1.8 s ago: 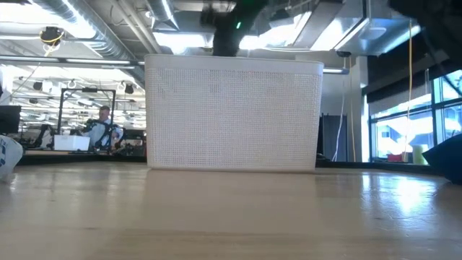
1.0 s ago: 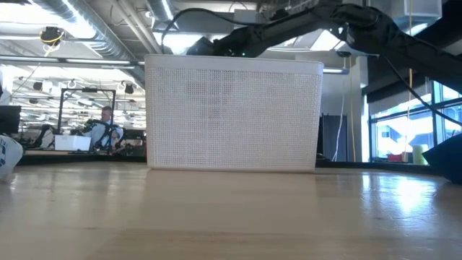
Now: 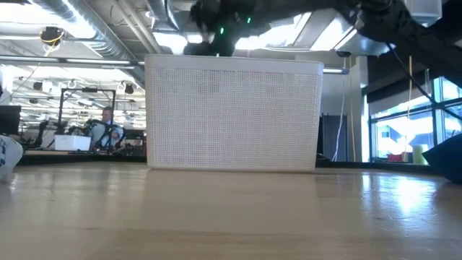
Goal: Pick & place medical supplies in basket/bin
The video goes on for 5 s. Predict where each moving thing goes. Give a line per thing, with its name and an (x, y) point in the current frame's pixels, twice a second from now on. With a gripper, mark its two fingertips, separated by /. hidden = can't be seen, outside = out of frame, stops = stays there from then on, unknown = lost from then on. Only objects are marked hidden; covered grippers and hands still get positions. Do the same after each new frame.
white wrapped gauze roll: hidden hidden hidden hidden hidden hidden hidden (458, 176) (312, 87) (242, 6) (225, 33)
robot's left gripper: outside outside outside outside outside outside outside outside (101, 12)/outside (106, 6)/outside (114, 8)/outside
robot's right gripper: (202, 97)/(208, 88) (233, 31)/(230, 40) outside outside/(404, 19) outside outside outside outside (319, 104)/(309, 105) (230, 2)/(232, 5) (211, 72)/(213, 72)

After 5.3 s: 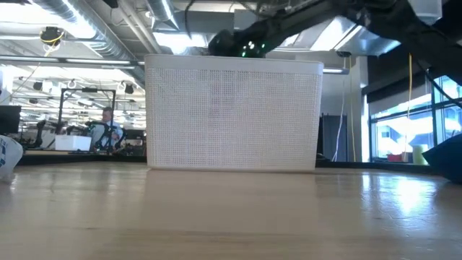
white pouch with blue recycling symbols: hidden hidden hidden hidden hidden hidden hidden hidden (13, 103) (23, 67) (33, 30)
robot's left gripper: (115, 8)/outside (119, 7)/outside (121, 7)/outside (101, 2)/outside outside outside outside outside outside outside outside
robot's right gripper: (206, 118)/(208, 116) (201, 130)/(202, 126) (195, 129)/(199, 121) (192, 81)/(202, 82) (182, 1)/(190, 31) outside outside/(40, 41) outside/(12, 108) outside outside outside

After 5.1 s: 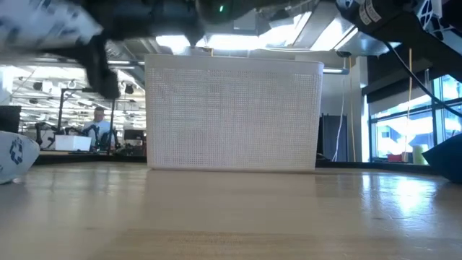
white pouch with blue recycling symbols: (35, 23) (112, 30) (190, 36) (233, 57) hidden hidden hidden hidden hidden hidden hidden
robot's left gripper: outside outside outside outside outside outside stops
robot's right gripper: outside outside/(137, 14) (226, 21)/(233, 27) (243, 61)/(243, 64) (242, 99)/(239, 103) (251, 106)/(246, 109) (258, 106)/(253, 109) (284, 130)/(277, 135) (290, 136)/(281, 142) (289, 135)/(278, 145) (287, 144)/(274, 142)

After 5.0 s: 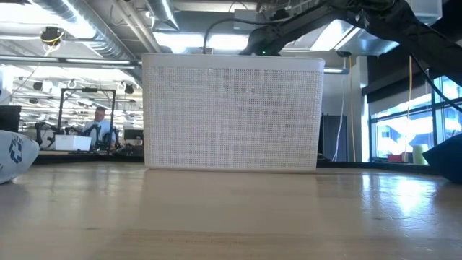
white pouch with blue recycling symbols: (10, 157) (10, 157) (10, 157) (10, 157) (12, 156) (32, 155) (92, 160) (162, 154) (180, 98) (199, 42) hidden
robot's left gripper: (129, 1)/outside outside outside outside outside outside (61, 151)/(61, 151) (127, 156)/(127, 156) (135, 169)/(135, 169) (115, 104)/(115, 92) outside
robot's right gripper: (287, 144)/(274, 142) (253, 104)/(254, 103) (224, 25)/(231, 40) outside outside/(125, 12) (131, 62)/(174, 118) (154, 103)/(198, 152) (169, 127)/(214, 173) (162, 111)/(185, 144) (169, 63)/(183, 91) outside

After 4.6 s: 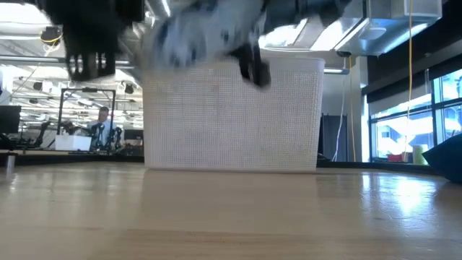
white pouch with blue recycling symbols: (202, 30) hidden (258, 10) hidden hidden hidden hidden hidden hidden hidden hidden
robot's left gripper: (120, 66)/(119, 50) outside outside outside outside outside outside outside outside outside outside
robot's right gripper: (172, 28)/(183, 58) outside (251, 11)/(255, 19) (250, 81)/(250, 88) (262, 102)/(260, 111) (262, 112)/(260, 122) (268, 116)/(263, 128) (256, 106)/(251, 115) (258, 114)/(250, 123) (244, 95)/(240, 104) (246, 4)/(252, 30)

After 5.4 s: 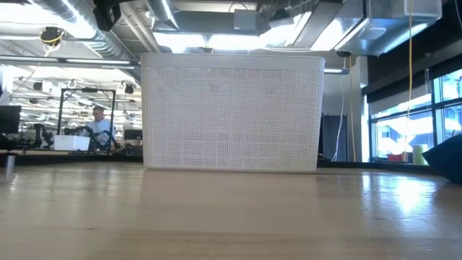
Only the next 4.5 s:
robot's left gripper: outside (156, 1)/outside (160, 14)/(160, 3) (161, 15)/(161, 5) (161, 16)/(161, 5) (164, 16)/(164, 6) (168, 10)/outside (171, 14)/(171, 3) stops

